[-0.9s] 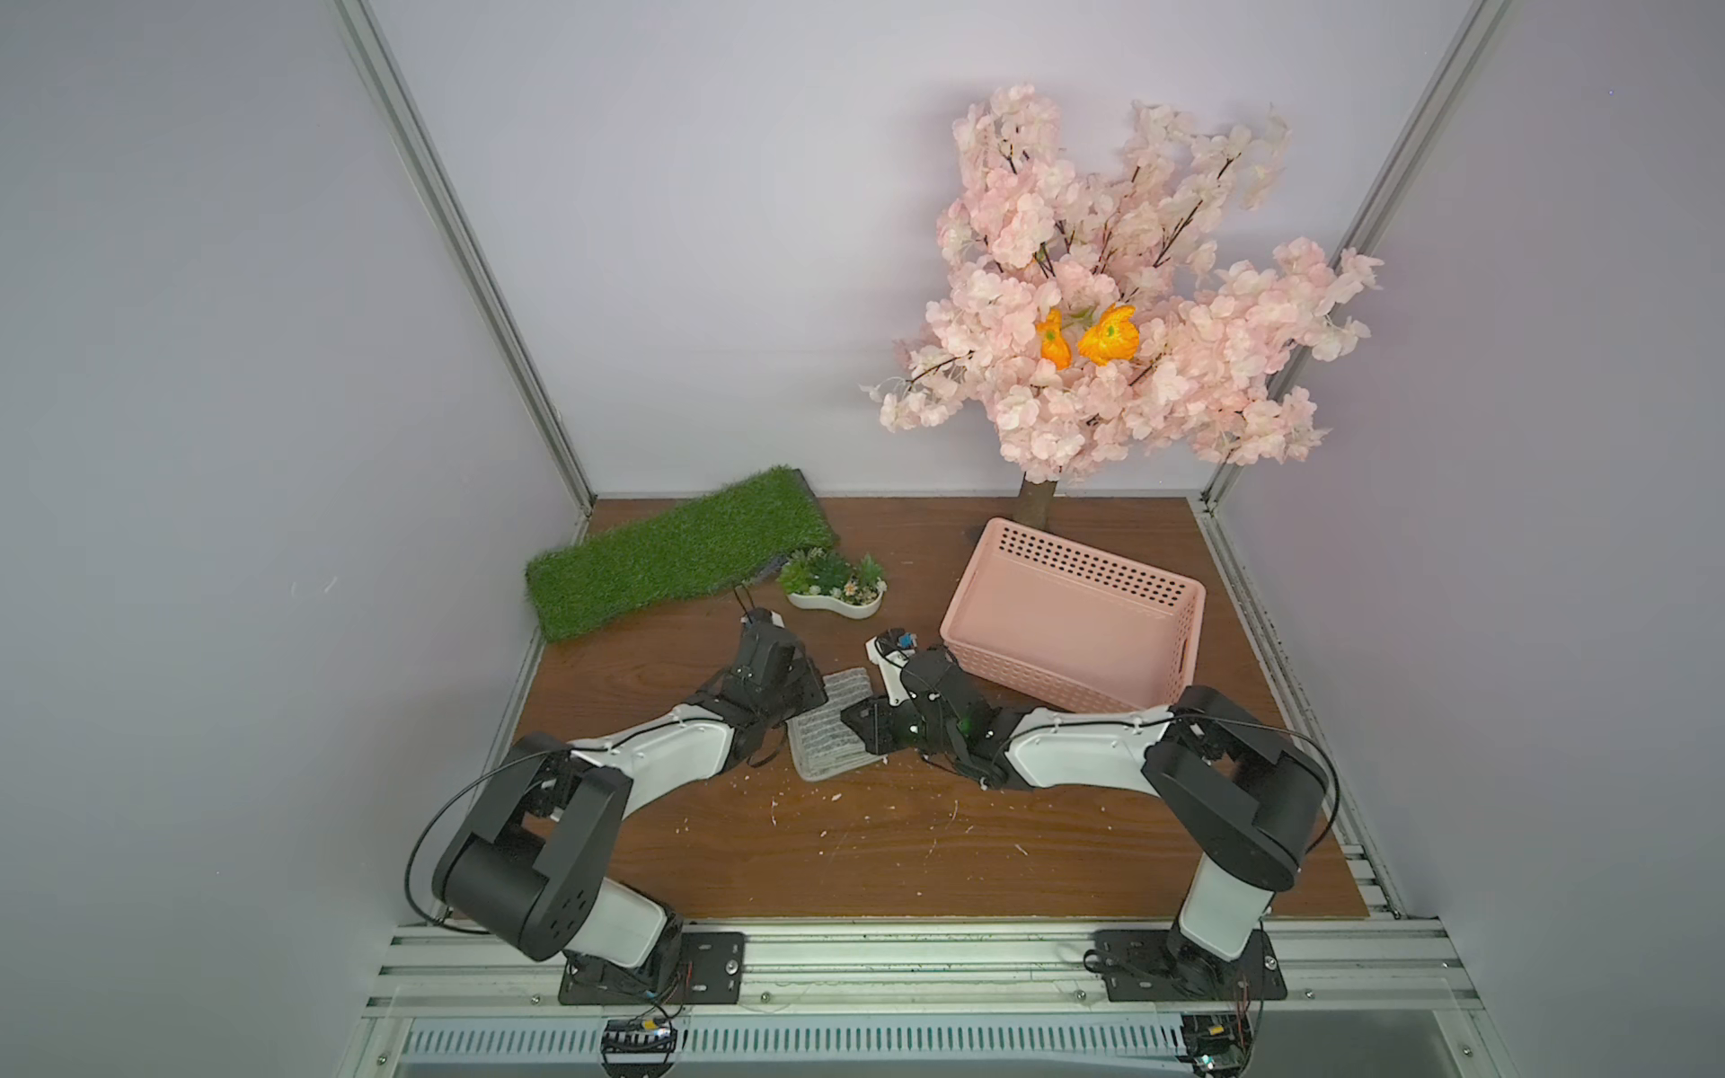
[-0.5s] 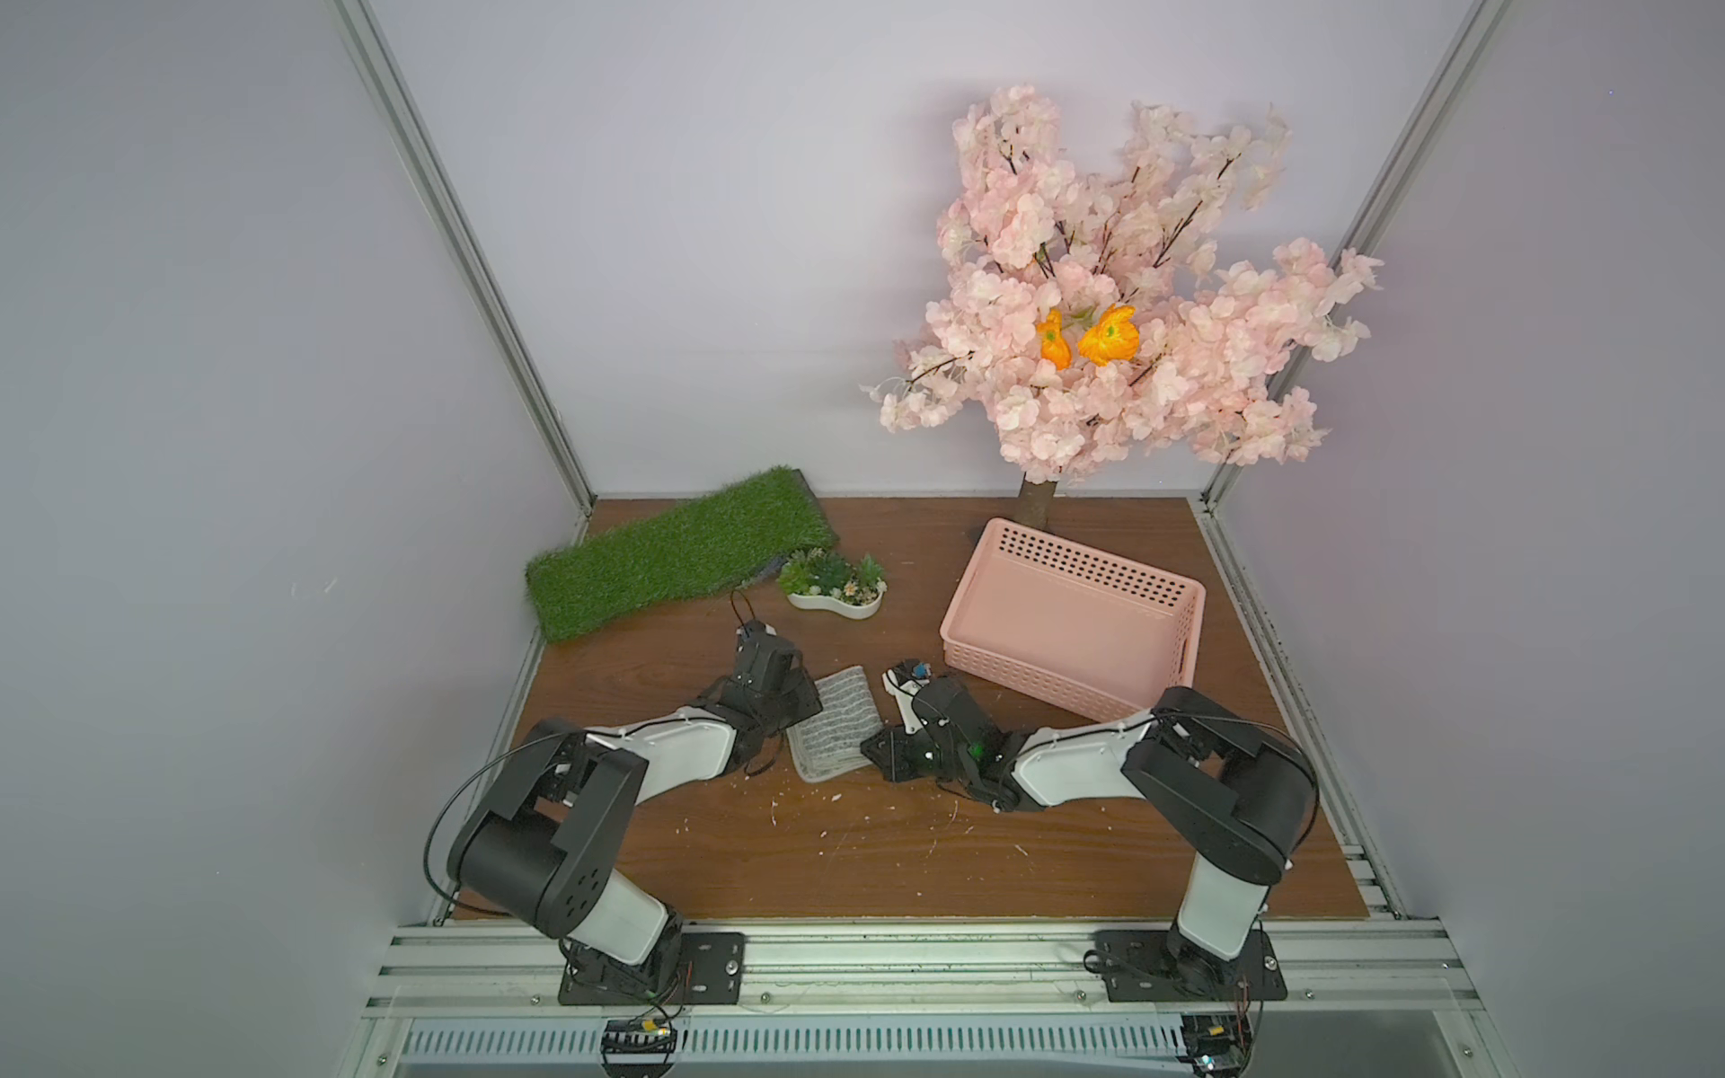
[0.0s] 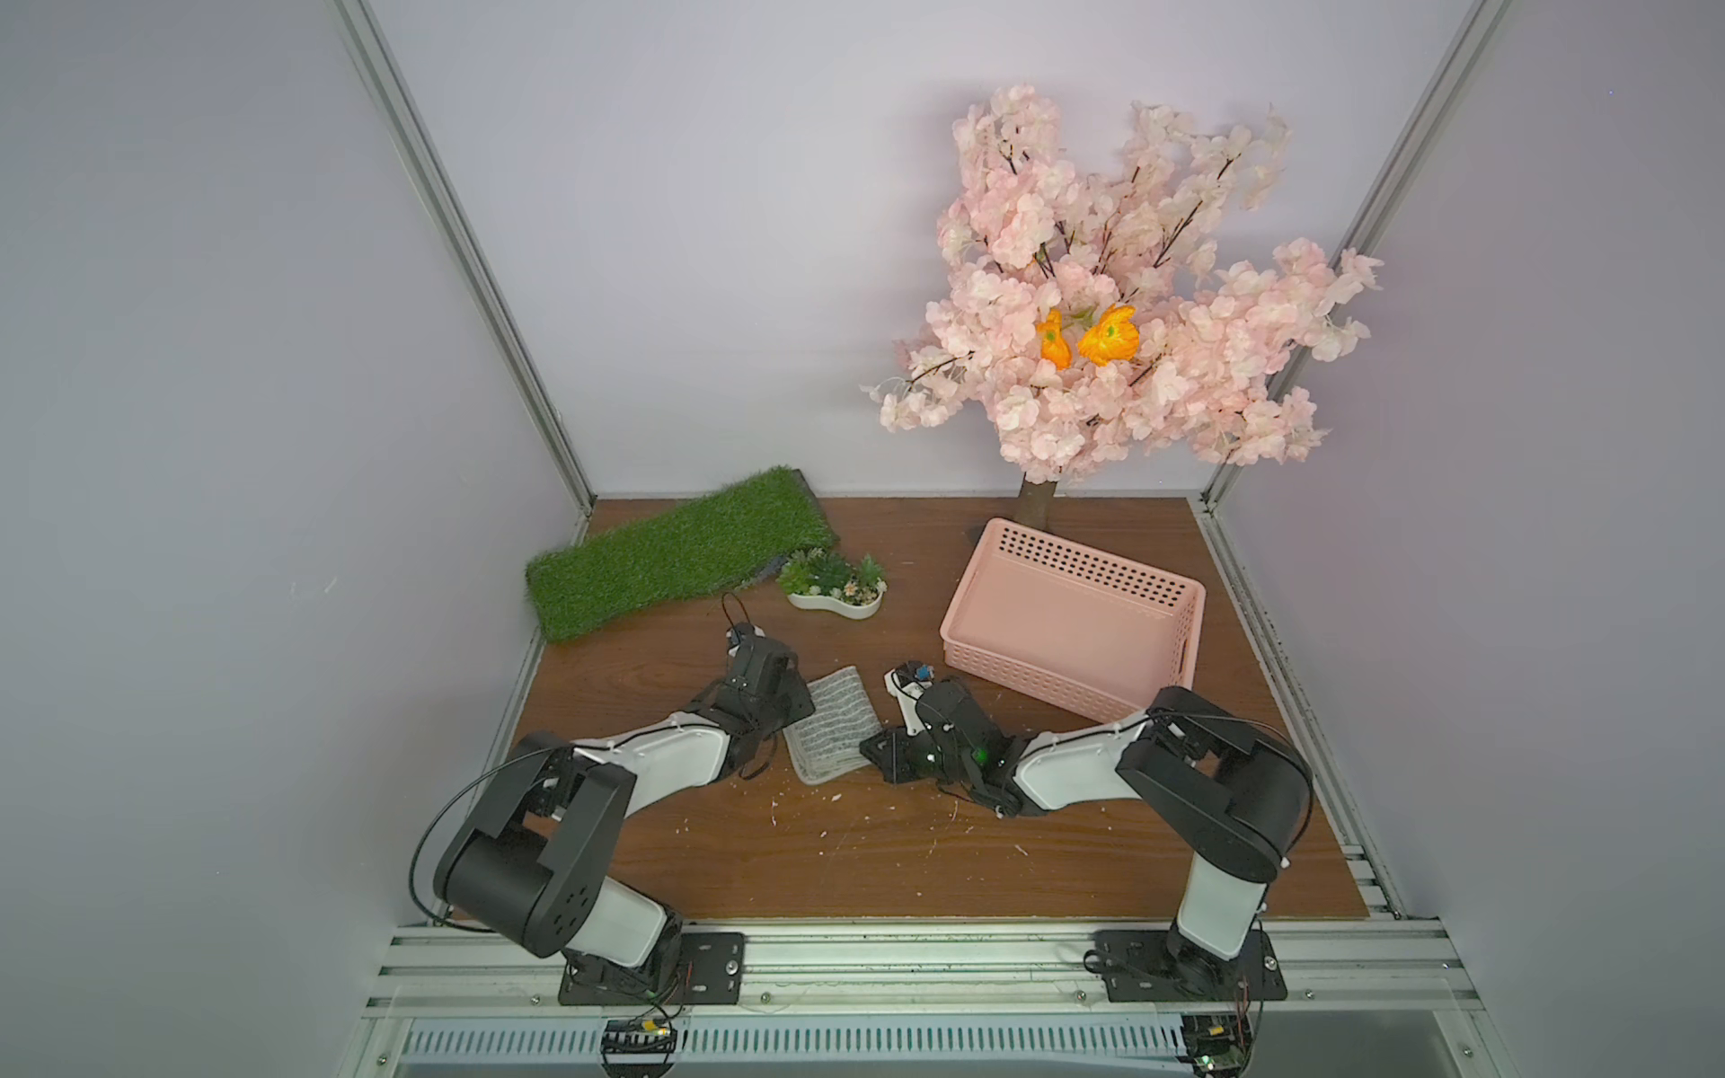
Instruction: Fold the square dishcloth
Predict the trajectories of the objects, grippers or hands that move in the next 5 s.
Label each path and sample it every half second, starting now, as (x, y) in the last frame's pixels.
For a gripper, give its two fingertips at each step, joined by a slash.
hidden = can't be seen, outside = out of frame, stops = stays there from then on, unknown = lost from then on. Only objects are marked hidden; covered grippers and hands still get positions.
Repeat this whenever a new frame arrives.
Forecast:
robot's left gripper: (792, 691)/(802, 687) (783, 710)/(793, 704) (798, 689)/(801, 688) (800, 683)/(812, 678) (800, 699)/(811, 695) (809, 727)/(816, 724) (805, 724)/(813, 721) (768, 682)/(802, 668) (690, 670)/(744, 642) (612, 674)/(671, 636) (590, 678)/(654, 644)
robot's right gripper: (861, 750)/(866, 749) (862, 750)/(866, 749) (862, 749)/(867, 749) (865, 730)/(873, 729) (844, 658)/(848, 658) (860, 671)/(863, 671) (861, 667)/(867, 667) (902, 615)/(935, 614) (1050, 605)/(1119, 625) (1113, 614)/(1183, 635) (1140, 620)/(1209, 641)

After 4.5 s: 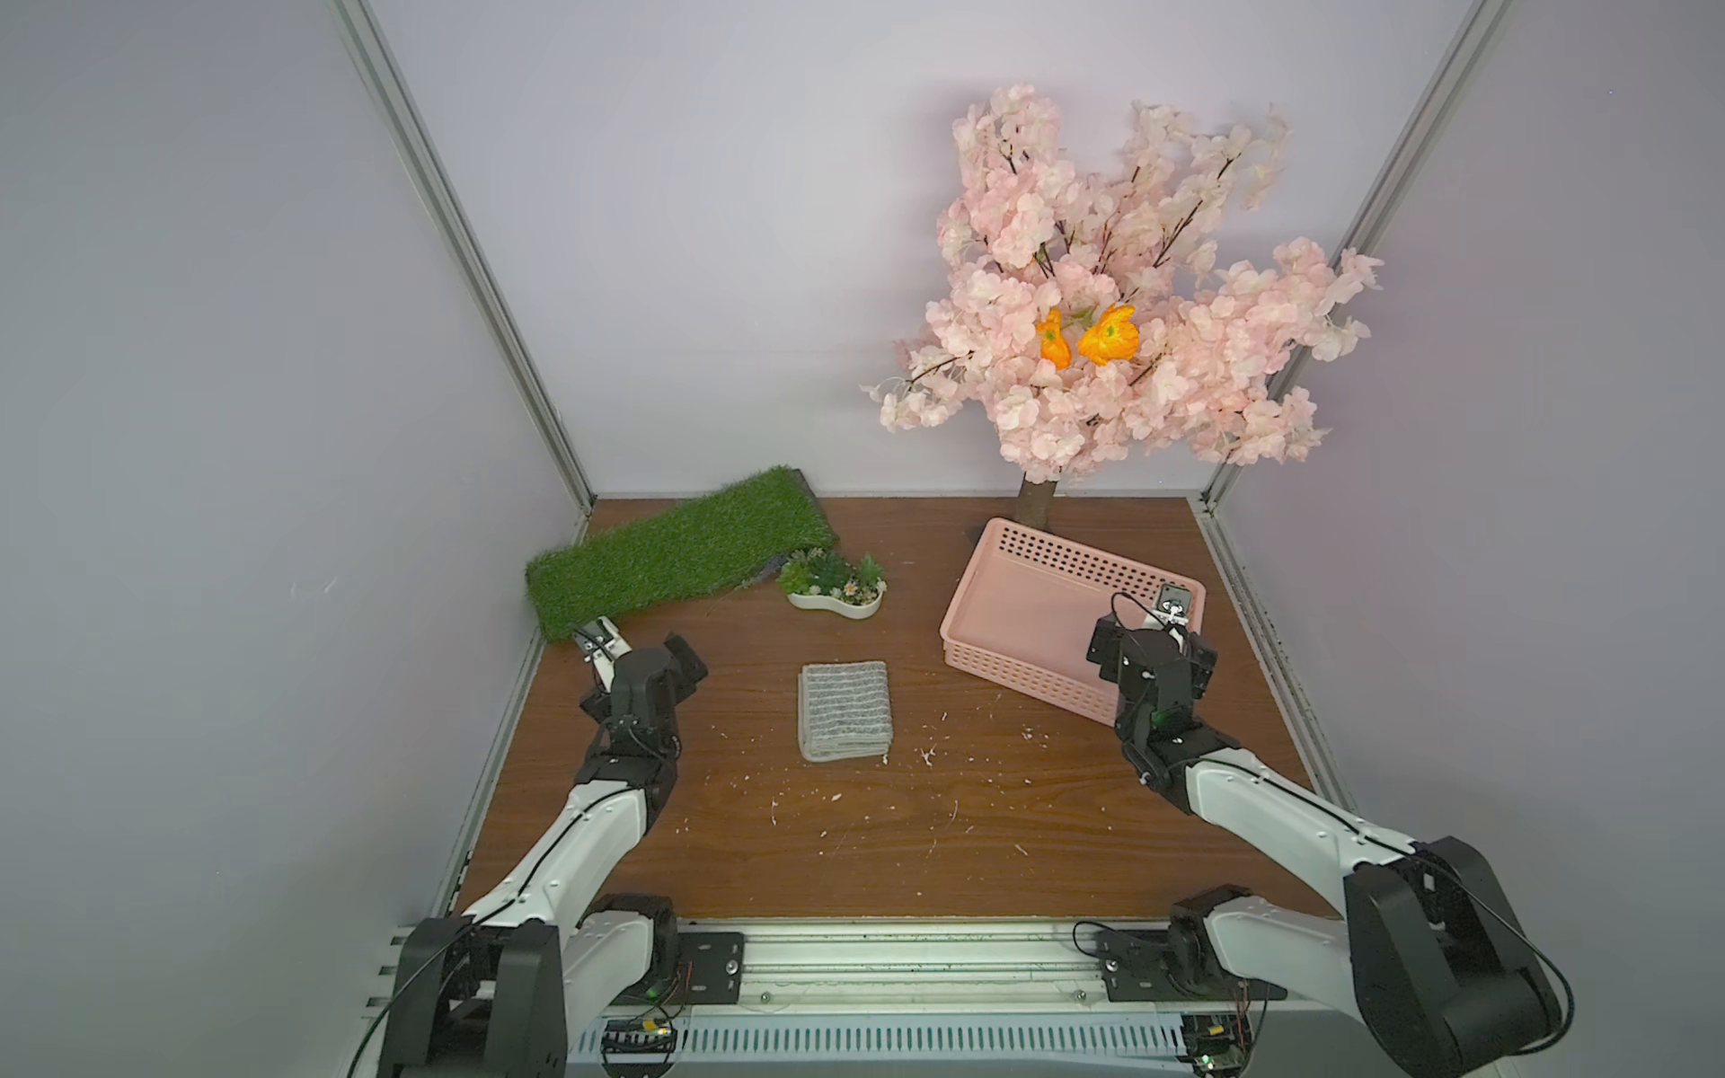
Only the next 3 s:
robot's left gripper: (612, 674)/(671, 636) (590, 678)/(654, 644) (605, 668)/(671, 644) (629, 656)/(695, 643) (650, 652)/(715, 646) (655, 640)/(719, 637) (658, 639)/(722, 637)

